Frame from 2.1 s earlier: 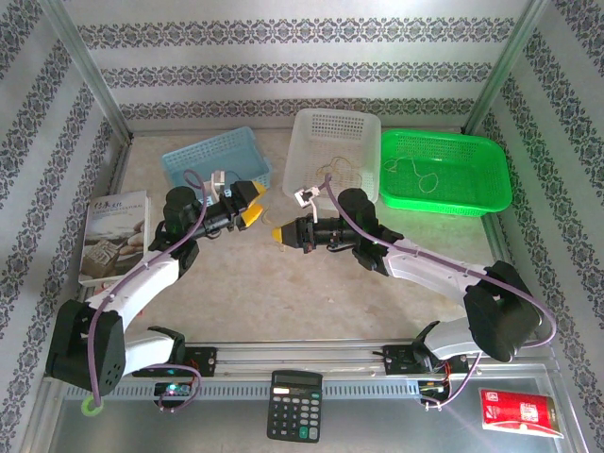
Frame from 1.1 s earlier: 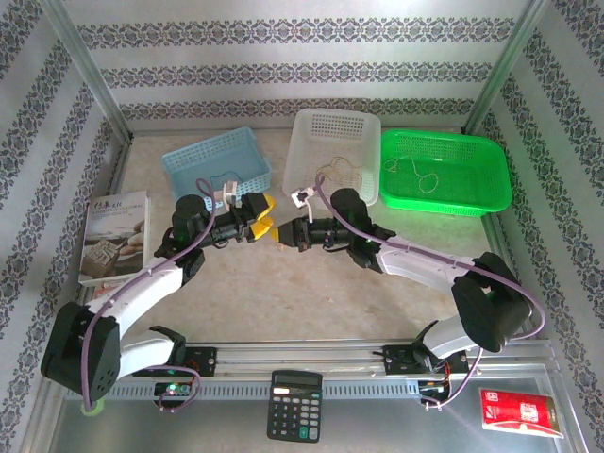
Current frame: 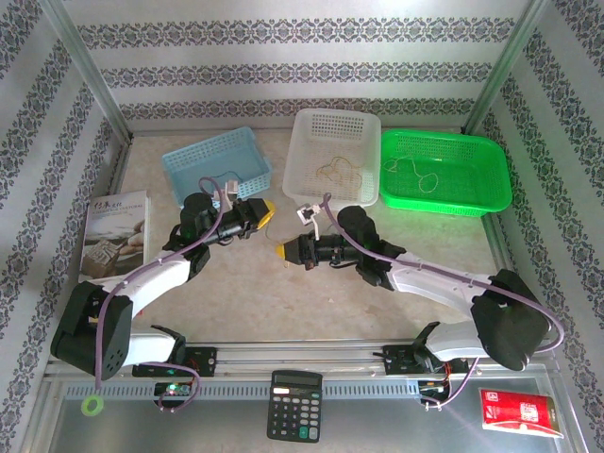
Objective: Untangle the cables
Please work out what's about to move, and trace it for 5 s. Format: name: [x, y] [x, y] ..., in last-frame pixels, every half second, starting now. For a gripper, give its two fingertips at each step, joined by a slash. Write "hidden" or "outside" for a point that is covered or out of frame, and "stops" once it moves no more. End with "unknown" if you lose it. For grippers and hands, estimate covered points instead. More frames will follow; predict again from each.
yellow cable: [276, 242] [279, 231] [293, 208] [308, 183] [324, 157] [327, 161] [329, 167] [331, 174] stops
long white cable: hidden hidden [342, 233] [342, 233] [342, 233] hidden hidden hidden hidden [298, 261] [298, 261]
blue cable: [341, 235] [341, 235] [341, 235] [341, 235] [341, 235] hidden hidden hidden hidden [311, 253] [311, 253]
short white cable: hidden hidden [342, 234] [342, 234] [342, 234] hidden hidden hidden hidden [304, 258] [304, 258]
robot's left gripper: [273, 209]/[274, 206] [267, 187]/[267, 187] [262, 178]/[262, 178] [251, 175]/[252, 171] [250, 185]/[258, 178] [249, 192]/[261, 183] [248, 206]/[262, 195] [248, 212]/[262, 200] [247, 212]/[262, 202] [247, 224]/[262, 213] [253, 236]/[270, 223]
robot's right gripper: [276, 250]/[276, 250] [282, 249]/[282, 248] [291, 219]/[291, 219] [327, 162]/[327, 162] [327, 152]/[327, 152] [318, 150]/[331, 153] [320, 195]/[334, 196] [326, 234]/[343, 235] [296, 251]/[306, 249] [306, 238]/[318, 237] [307, 252]/[322, 248]

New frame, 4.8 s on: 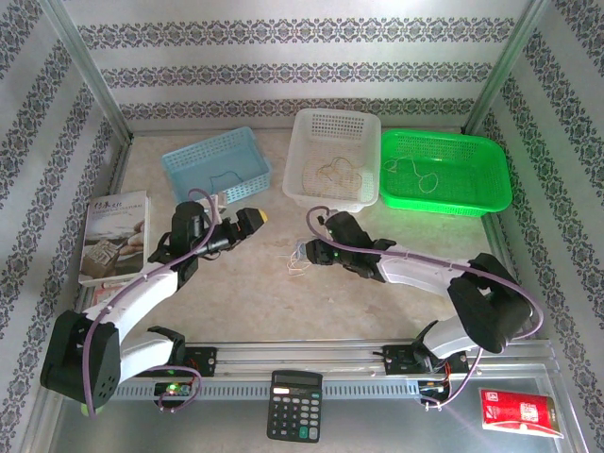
long white cable: [298, 261] [298, 261] [298, 260] [295, 247] [292, 241] [290, 242] [290, 242] [292, 233] [289, 221] [289, 220] [291, 212]
blue cable: [311, 253] [311, 253] [311, 253] [308, 243] [301, 236] [300, 238] [302, 243] [304, 249] [294, 246] [290, 244] [295, 246]
short white cable: [304, 258] [304, 258] [304, 257] [301, 246] [298, 240] [297, 241] [299, 247] [302, 253] [294, 250] [293, 249] [298, 251]
robot's left gripper: [250, 230]/[266, 218] [252, 240]/[269, 225] [255, 243]/[272, 227] [261, 247]/[275, 232] [266, 243]/[275, 232] [271, 236]/[277, 229] [276, 228]/[276, 228] [273, 183]/[273, 183] [277, 169]/[277, 169] [278, 164]/[278, 164] [281, 165]/[281, 165]
robot's right gripper: [310, 248]/[324, 245] [298, 249]/[314, 245] [300, 247]/[301, 247] [303, 237]/[303, 237] [300, 228]/[300, 228] [298, 230]/[298, 230] [299, 235]/[299, 235] [305, 250]/[308, 250] [306, 252]/[315, 254] [307, 247]/[320, 249] [300, 236]/[316, 234]

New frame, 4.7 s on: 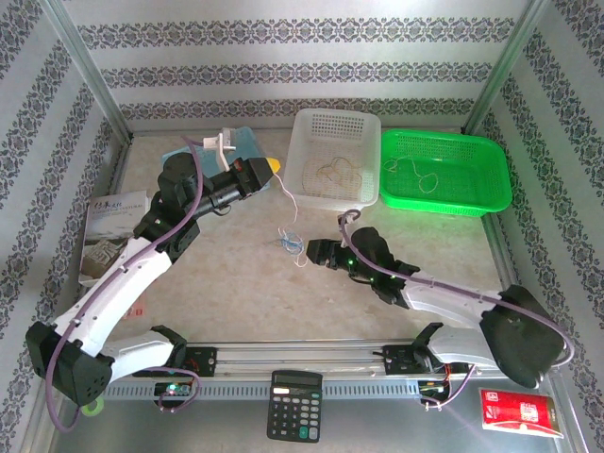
long white cable: [290, 221] [292, 206] [294, 191] [296, 171] [296, 164] [294, 178] [293, 192] [292, 207] [292, 218] [301, 211] [334, 195]
blue cable: [291, 243] [298, 247] [306, 251] [311, 256] [314, 259] stops
short white cable: [294, 249] [300, 253] [306, 256] [310, 262] [312, 266] stops
robot's left gripper: [279, 164]/[279, 164] [282, 161]/[282, 161] [281, 131]/[281, 131] [279, 94]/[279, 94] [269, 69]/[269, 69] [280, 114]/[280, 114] [278, 135]/[278, 135] [283, 152]/[283, 152] [290, 161]/[290, 161] [292, 163]/[292, 163] [276, 171]/[293, 175]
robot's right gripper: [307, 245]/[321, 245] [285, 223]/[301, 219] [292, 236]/[299, 235] [305, 251]/[318, 250] [308, 255]/[323, 255] [313, 238]/[328, 238] [355, 215]/[373, 217] [335, 182]/[350, 177] [293, 193]/[307, 183] [290, 188]/[290, 188] [331, 161]/[331, 160]

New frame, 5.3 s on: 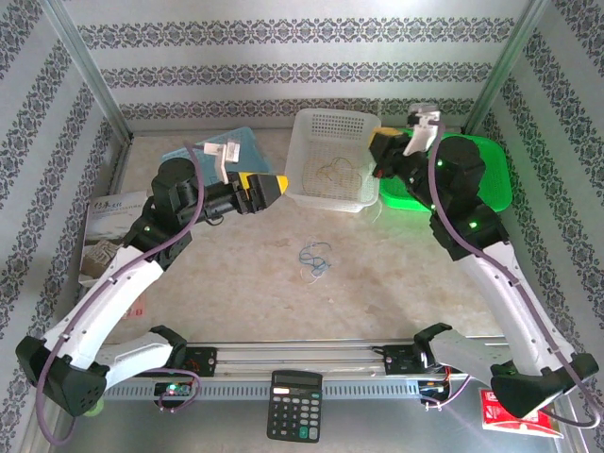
long white cable: [376, 168] [423, 152] [425, 168] [424, 182] stops
blue cable: [315, 259] [315, 259] [315, 259] [315, 259] [315, 259] [315, 259] [315, 259] [308, 257] [297, 258] stops
short white cable: [312, 268] [312, 268] [312, 268] [312, 268] [312, 268] [312, 268] [312, 268] [308, 265] [294, 256] [292, 255] [294, 260]
robot's left gripper: [269, 178]/[287, 181] [269, 195]/[288, 195] [276, 193]/[293, 191] [276, 197]/[293, 194] [255, 199]/[277, 196] [239, 210]/[265, 205] [241, 226]/[267, 220] [243, 232]/[269, 226] [245, 238]/[270, 230] [247, 241]/[272, 234] [257, 249]/[275, 244]
robot's right gripper: [373, 131]/[373, 131] [438, 84]/[439, 84] [422, 125]/[422, 125] [431, 144]/[447, 153] [404, 140]/[420, 148] [325, 226]/[341, 228] [318, 252]/[331, 253] [307, 244]/[307, 244] [297, 237]/[297, 237] [298, 243]/[298, 243] [304, 248]/[304, 248]

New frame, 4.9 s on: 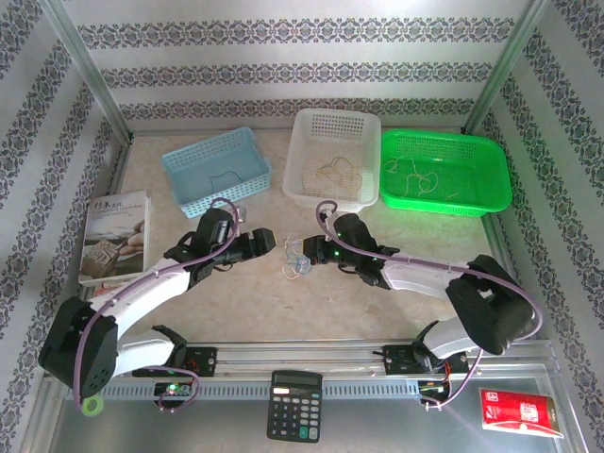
blue cable: [299, 259] [302, 261] [302, 261] [303, 261] [302, 258] [298, 245] [296, 240] [295, 238] stops
short white cable: [293, 259] [298, 264] [298, 264] [298, 264] [300, 265] stops
robot's left gripper: [254, 246]/[274, 240] [262, 256]/[278, 251] [277, 252]/[289, 250] [287, 253]/[294, 252] [290, 248]/[290, 248] [287, 222]/[287, 222] [282, 218]/[282, 218] [283, 214]/[283, 214] [283, 214]/[283, 214] [283, 215]/[283, 215] [275, 213]/[287, 217]
robot's right gripper: [303, 245]/[303, 245] [307, 247]/[308, 247] [307, 246]/[308, 246] [308, 247]/[308, 247] [313, 251]/[314, 251] [329, 255]/[329, 255] [320, 240]/[332, 241] [324, 215]/[338, 216] [305, 205]/[316, 205] [309, 200]/[309, 200] [310, 191]/[310, 191]

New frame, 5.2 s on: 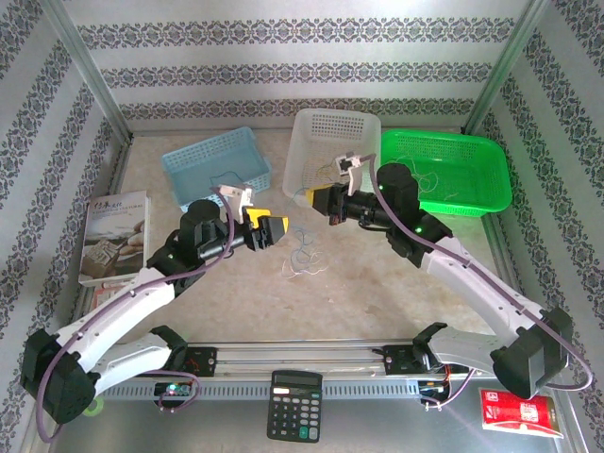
blue cable: [299, 233] [297, 238] [296, 239] [297, 233] [299, 223] [298, 187] [295, 165] [284, 167] [244, 140] [202, 111] [194, 133]
short white cable: [303, 266] [303, 266] [303, 266] [303, 266] [303, 264] [302, 250] [301, 246] [295, 242] stops
robot's left gripper: [271, 213]/[287, 220] [287, 209]/[298, 219] [296, 219]/[296, 219] [297, 203]/[297, 203] [300, 189]/[300, 189] [295, 151]/[295, 151] [292, 131]/[292, 131] [281, 113]/[281, 113] [252, 83]/[252, 83] [198, 64]/[198, 64] [177, 90]/[177, 90]
robot's right gripper: [307, 194]/[307, 194] [301, 206]/[301, 206] [299, 209]/[300, 208] [304, 223]/[317, 214] [292, 222]/[303, 214] [296, 216]/[298, 215] [293, 219]/[303, 217] [295, 230]/[305, 228] [305, 230]/[318, 228] [322, 222]/[336, 220] [331, 228]/[345, 226]

